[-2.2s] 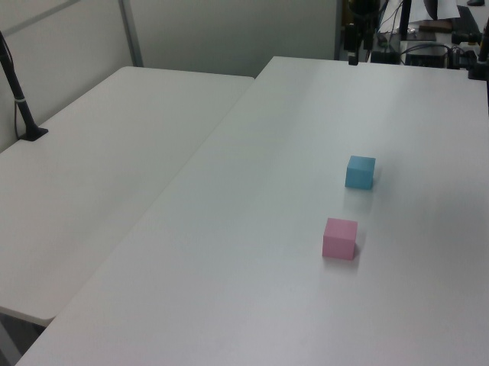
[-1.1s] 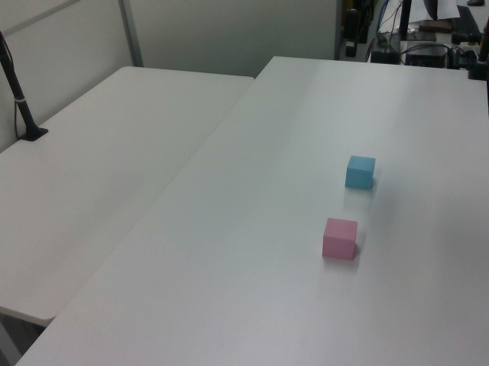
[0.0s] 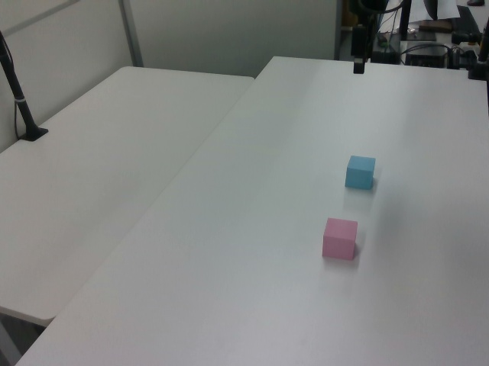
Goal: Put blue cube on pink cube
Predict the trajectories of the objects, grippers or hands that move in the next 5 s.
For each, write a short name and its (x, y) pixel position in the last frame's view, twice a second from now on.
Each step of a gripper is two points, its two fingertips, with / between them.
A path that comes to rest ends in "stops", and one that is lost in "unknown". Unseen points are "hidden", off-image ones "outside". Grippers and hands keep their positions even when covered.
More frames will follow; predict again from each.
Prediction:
blue cube: (361, 172) (361, 172) (361, 172) (361, 172) (361, 172) (361, 172) (361, 172) (361, 172) (360, 173) (360, 161) (367, 115)
gripper: (366, 59)/(359, 74) (370, 89)/(364, 105) (362, 110)/(356, 127) (363, 124)/(357, 141) (363, 130)/(356, 149) (366, 146)/(361, 166) (368, 154)/(364, 174) (362, 163)/(358, 182) (361, 168)/(359, 181) (360, 163)/(357, 176) (371, 106)/(369, 118)

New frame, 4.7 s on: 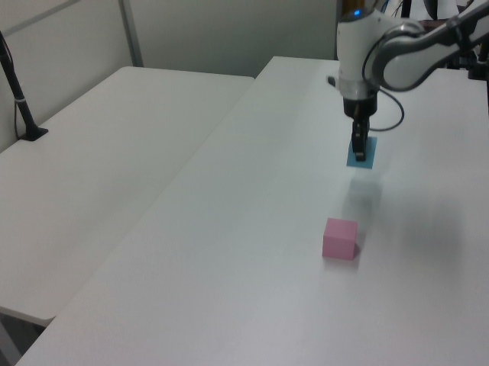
blue cube: (361, 152) (370, 97) (368, 80) (364, 80) (355, 98) (348, 122) (344, 145) (335, 181) (335, 209) (338, 217) (338, 217)
gripper: (363, 150)/(361, 163) (371, 93)/(369, 104) (371, 74)/(368, 86) (367, 76)/(364, 87) (355, 93)/(353, 104) (349, 118)/(347, 132) (342, 140)/(340, 155) (334, 174)/(331, 190) (339, 200)/(337, 218) (340, 212)/(339, 239) (337, 203)/(334, 231)

